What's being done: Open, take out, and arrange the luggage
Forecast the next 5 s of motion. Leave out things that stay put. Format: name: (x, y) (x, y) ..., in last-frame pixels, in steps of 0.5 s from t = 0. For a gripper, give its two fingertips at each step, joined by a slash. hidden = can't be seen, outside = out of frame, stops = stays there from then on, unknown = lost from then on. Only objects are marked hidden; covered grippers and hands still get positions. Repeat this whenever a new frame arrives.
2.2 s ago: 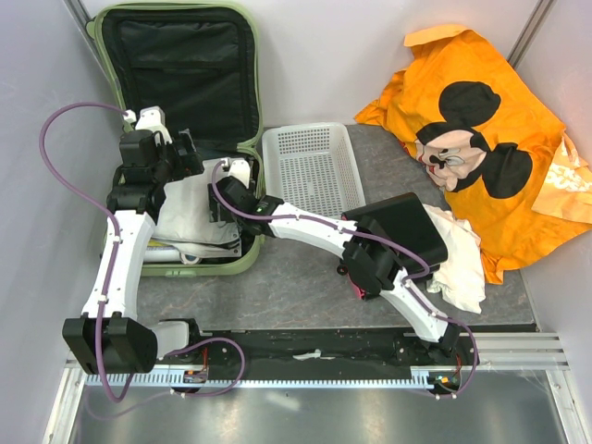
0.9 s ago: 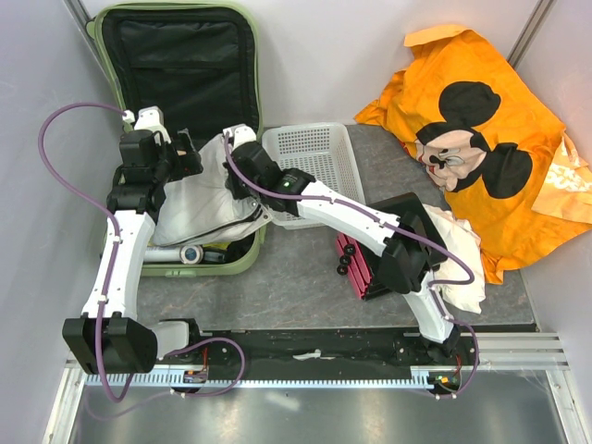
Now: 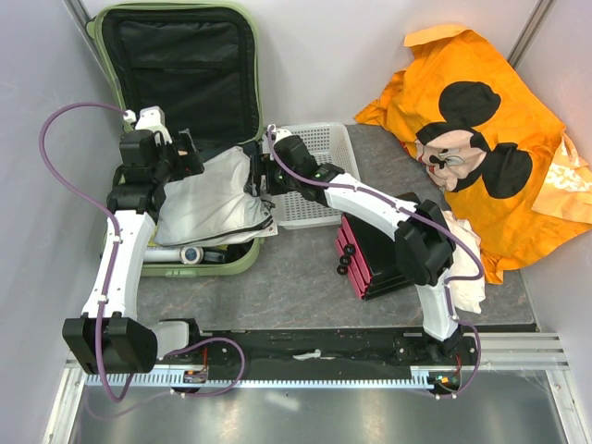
grey garment with black stripe: (212, 199) (212, 199) (231, 192) (246, 191) (261, 190) (276, 186) (289, 171) (307, 161) (311, 165) (309, 175) (311, 178)
robot's left gripper: (167, 163)/(199, 156) (168, 163)/(200, 156) (169, 163)/(201, 156) (187, 162)/(216, 156) (208, 193)/(226, 178) (236, 184)/(236, 184) (273, 138)/(273, 138) (296, 126)/(296, 126) (289, 115)/(307, 124) (289, 81)/(314, 94) (231, 71)/(263, 79)
robot's right gripper: (247, 188)/(271, 185) (250, 191)/(251, 191) (271, 178)/(271, 178) (316, 172)/(316, 172) (322, 183)/(322, 183) (317, 190)/(317, 190) (314, 195)/(314, 195) (316, 182)/(316, 182) (304, 189)/(304, 189) (291, 182)/(314, 183) (296, 151)/(306, 150)

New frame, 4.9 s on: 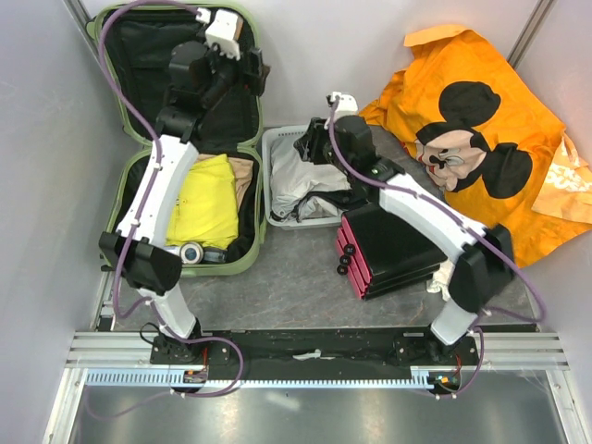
robot's left gripper: (238, 56)/(270, 67) (192, 157)/(220, 153) (185, 178)/(213, 173) (181, 178)/(210, 173) (181, 179)/(209, 173) (172, 177)/(202, 171) (164, 182)/(195, 175) (175, 181)/(206, 176) (184, 180)/(215, 177) stops
robot's right gripper: (296, 144)/(307, 144) (299, 199)/(308, 197) (299, 203)/(316, 197) (323, 156)/(340, 154) (331, 191)/(343, 188) (291, 149)/(314, 142) (231, 203)/(243, 198) (223, 204)/(236, 199) (224, 207)/(239, 202) (227, 206)/(235, 203) (228, 202)/(228, 202)

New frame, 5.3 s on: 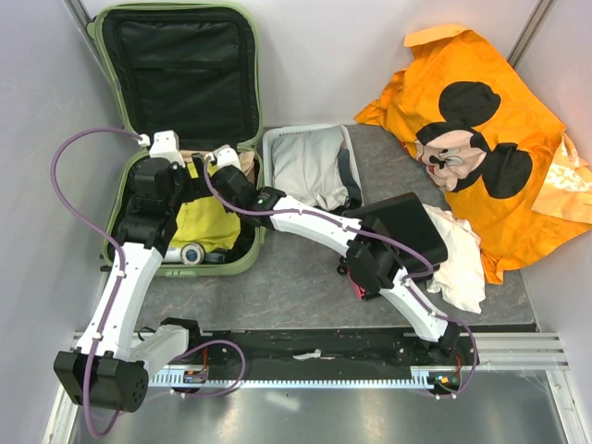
yellow shorts: (193, 205) (203, 205) (208, 204) (213, 203) (220, 201) (242, 195) (254, 192) (253, 192) (253, 190) (290, 161) (320, 158)
beige cloth: (214, 179) (220, 180) (221, 180) (223, 181) (225, 181) (225, 183) stops
small round white-rimmed jar: (192, 253) (194, 253) (194, 253) (194, 253) (197, 254) (213, 254) (219, 254) stops
robot's left gripper: (175, 179)/(208, 175) (153, 183)/(187, 174) (156, 182)/(190, 174) (160, 182)/(193, 174) (161, 182)/(195, 175) (162, 182)/(195, 175) (208, 196)/(234, 190) (222, 204)/(244, 199) (218, 202)/(241, 197) (209, 194)/(234, 188) (218, 193)/(242, 188)
robot's right gripper: (229, 194)/(229, 194) (246, 192)/(246, 192) (253, 181)/(268, 178) (248, 207)/(263, 203) (247, 213)/(247, 213) (273, 182)/(273, 182) (290, 190)/(300, 190) (270, 169)/(284, 170) (262, 180)/(263, 180) (320, 137)/(321, 138) (338, 156)/(339, 157)

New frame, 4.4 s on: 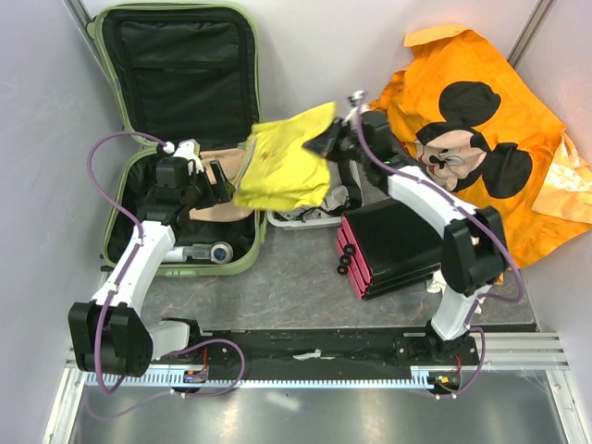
yellow shorts: (286, 161) (316, 158) (318, 146) (314, 119) (312, 138) (310, 168) (306, 172) (311, 179) (308, 178) (308, 163) (308, 167)
white plastic basket: (312, 176) (312, 176) (312, 176) (312, 176) (312, 176) (312, 176) (312, 176) (312, 176) (312, 176) (310, 163) (311, 167)
robot's left gripper: (208, 194)/(233, 188) (216, 193)/(240, 188) (222, 195)/(245, 190) stops
robot's right gripper: (308, 145)/(308, 145) (344, 156)/(345, 156) (324, 142)/(325, 142) (320, 87)/(321, 88) (313, 151)/(314, 151) (308, 171)/(311, 173) (293, 178)/(311, 182) (286, 173)/(290, 174) (301, 191)/(303, 191) (300, 176)/(303, 177) (299, 184)/(305, 184)

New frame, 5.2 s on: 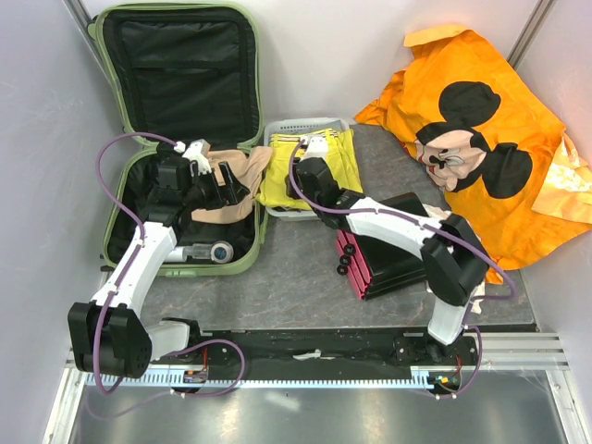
robot's left gripper: (225, 194)/(248, 190) (226, 194)/(248, 190) (225, 194)/(248, 190) (238, 186)/(261, 182) (250, 187)/(264, 185) (247, 187)/(261, 185) (247, 186)/(259, 185) (249, 186)/(249, 186) (246, 177)/(246, 177) (238, 162)/(238, 162) (245, 171)/(245, 171)
robot's right gripper: (287, 178)/(293, 178) (282, 197)/(285, 197) (280, 193)/(284, 192) (274, 197)/(290, 195) (284, 213)/(300, 210) (287, 217)/(303, 214) (287, 219)/(303, 217) (288, 217)/(303, 215) (283, 213)/(301, 212) (273, 196)/(293, 197) (272, 183)/(286, 192)

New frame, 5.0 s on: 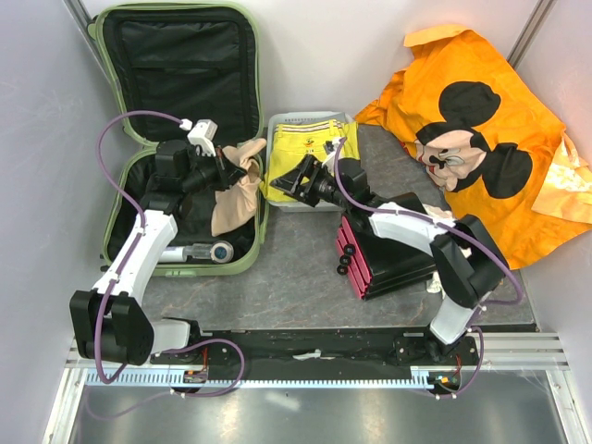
beige cloth: (237, 186) (235, 190) (234, 194) (232, 201) (232, 203) (241, 171) (282, 123) (314, 141) (314, 152) (312, 160) (310, 163)
robot's left gripper: (245, 171)/(245, 171) (245, 177)/(245, 177) (246, 190)/(246, 190) (256, 201)/(256, 201) (239, 205)/(260, 208) (196, 185)/(224, 183) (193, 186)/(221, 183) (195, 188)/(223, 185) (196, 190)/(223, 187) stops
robot's right gripper: (272, 183)/(286, 192) (252, 181)/(260, 193) (243, 179)/(250, 193) (239, 184)/(250, 194) (241, 197)/(242, 197) (248, 159)/(248, 159) (296, 105)/(296, 105) (331, 138)/(331, 138) (313, 149)/(313, 149) (323, 149)/(338, 164) (272, 130)/(301, 129)

